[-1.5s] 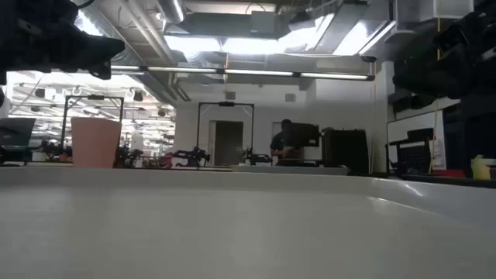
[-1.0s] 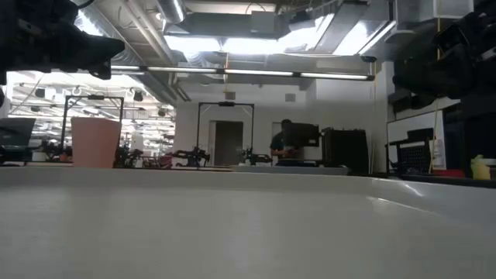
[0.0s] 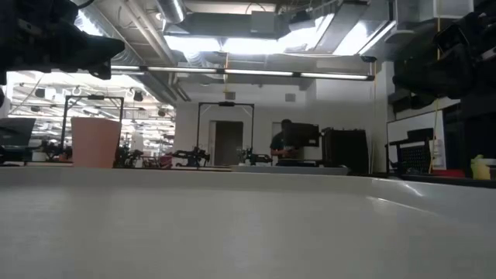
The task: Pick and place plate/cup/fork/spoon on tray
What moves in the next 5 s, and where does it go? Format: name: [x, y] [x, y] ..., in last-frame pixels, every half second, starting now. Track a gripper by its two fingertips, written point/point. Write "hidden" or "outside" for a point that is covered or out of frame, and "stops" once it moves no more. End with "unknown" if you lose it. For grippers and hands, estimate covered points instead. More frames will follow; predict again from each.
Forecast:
robot's left gripper: [122, 45]/[122, 45] [122, 45]/[122, 45] [122, 45]/[122, 45] [122, 45]/[122, 45] [119, 15]/[119, 15] outside [125, 10]/[123, 6] [131, 39]/[127, 31] [128, 67]/[127, 61] [128, 72]/[131, 62] [128, 104]/[134, 96]
robot's right gripper: [392, 77]/[387, 81] [392, 77]/[387, 81] [392, 77]/[387, 81] [392, 78]/[387, 80] [392, 68]/[387, 72] [391, 67]/[386, 71] [391, 67]/[386, 71] [386, 70]/[382, 75] [382, 73]/[379, 77] stops

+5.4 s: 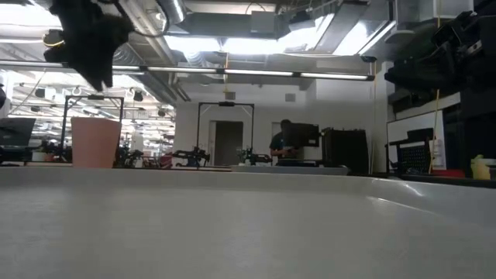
pink ribbed cup: [95, 146] [95, 146] [95, 146] [95, 146] [95, 146] [106, 122] [96, 88] [73, 83] [62, 119] [58, 135] [58, 136]
robot's left gripper: [103, 90]/[110, 87] [107, 110]/[114, 108] [108, 118]/[114, 118] [106, 127]/[113, 127] [102, 139]/[107, 140] [106, 127]/[106, 127] [111, 63]/[112, 63] [85, 66]/[85, 66] [75, 105]/[76, 105] stops

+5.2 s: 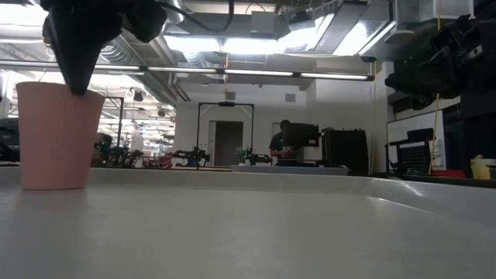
robot's left gripper: [80, 95]/[81, 95] [67, 73]/[68, 73] [180, 22]/[180, 22] [189, 52]/[190, 54] [214, 109]/[214, 110] [176, 105]/[175, 105] [169, 86]/[168, 86] [149, 64]/[148, 63] [139, 53]/[137, 51] [135, 49]/[133, 48] [135, 49]/[133, 48]
robot's right gripper: [383, 79]/[380, 83] [383, 79]/[380, 83] [381, 49]/[378, 54] [385, 5]/[383, 10] [314, 62]/[315, 63] [316, 128]/[317, 129] [316, 148]/[315, 148] [299, 142]/[298, 142] [309, 141]/[305, 141] [318, 164]/[314, 163] [318, 165]/[315, 164]

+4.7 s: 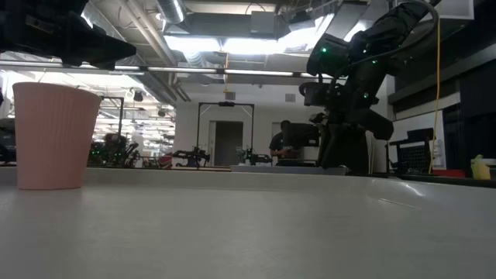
blue plate: [290, 173] [290, 173] [289, 163] [282, 142] [285, 87] [274, 68] [188, 66] [159, 89] [152, 78] [142, 71] [136, 107]
robot's left gripper: [135, 49]/[133, 48] [135, 49]/[133, 48] [135, 49]/[133, 48] [135, 49]/[133, 48] [141, 57]/[140, 57] [141, 58]/[140, 57] [141, 58]/[140, 57] [140, 62]/[139, 61] stops
robot's right gripper: [318, 165]/[314, 164] [325, 171]/[321, 170] [321, 180]/[319, 178] [297, 146]/[297, 146] [291, 49]/[291, 49] outside outside [220, 4]/[214, 19] outside outside outside

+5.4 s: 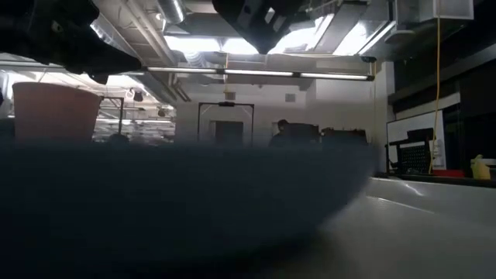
robot's left gripper: [140, 64]/[139, 63] [137, 7]/[135, 5] outside outside [103, 42]/[100, 40] [116, 37]/[113, 36] [120, 41]/[118, 40] stops
robot's right gripper: outside outside [149, 66]/[159, 74] [157, 90]/[165, 98] [171, 64]/[176, 69] [156, 118]/[162, 123] [158, 136]/[167, 138] [148, 152]/[156, 156] [159, 168]/[168, 172] [167, 161]/[175, 164] [194, 166]/[201, 165]

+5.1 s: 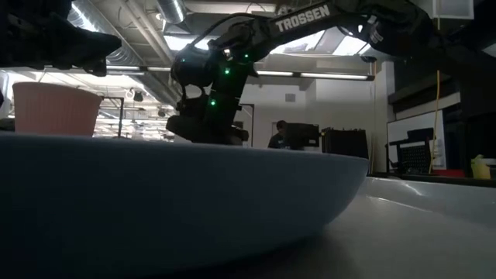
fork with peach handle: hidden hidden hidden hidden hidden [316, 107] [419, 123] [419, 215] [422, 214] [425, 213] [428, 212]
robot's left gripper: [119, 42]/[117, 41] [119, 42]/[117, 41] [119, 47]/[117, 46] [119, 47]/[117, 46] [119, 47]/[117, 45] [118, 47]/[116, 45] [94, 31]/[90, 28] [89, 35]/[85, 32] [89, 38]/[85, 35] stops
robot's right gripper: [195, 167]/[202, 166] [213, 173]/[219, 172] [218, 182]/[223, 182] [220, 183]/[225, 183] [231, 138]/[238, 138] [298, 102]/[310, 102] [421, 121]/[443, 119] [390, 209]/[411, 207] [438, 214]/[485, 212] [429, 179]/[478, 177] [381, 130]/[413, 129]

